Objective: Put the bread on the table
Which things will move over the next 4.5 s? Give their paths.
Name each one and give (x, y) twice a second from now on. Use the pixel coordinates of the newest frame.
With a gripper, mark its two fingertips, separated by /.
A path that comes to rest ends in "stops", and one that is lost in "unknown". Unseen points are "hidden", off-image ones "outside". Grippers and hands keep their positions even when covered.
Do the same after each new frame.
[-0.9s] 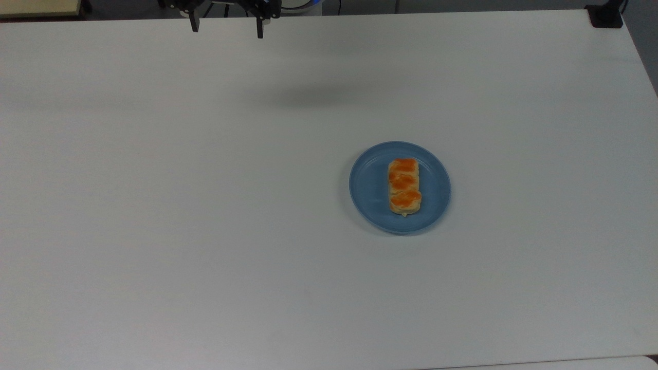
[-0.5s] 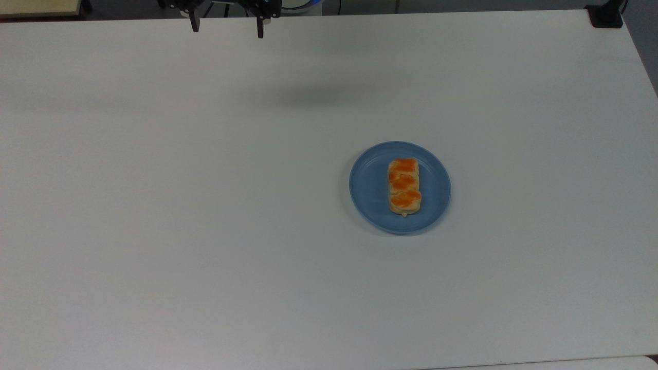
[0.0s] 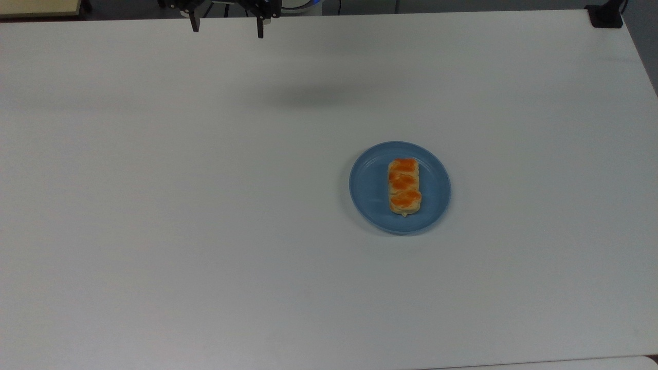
golden bread roll: (404, 187) (404, 187) (404, 187) (404, 187) (405, 187) (401, 188) (351, 187) (262, 186) (237, 193) (233, 195)
gripper: (203, 33)/(259, 38) (232, 49)/(286, 50) (315, 110)/(365, 110) (376, 158)/(422, 162) (391, 182)/(434, 186) (401, 191)/(420, 192) (354, 179)/(371, 179) (253, 184)/(271, 185) (223, 194)/(253, 197) (211, 171)/(258, 176)

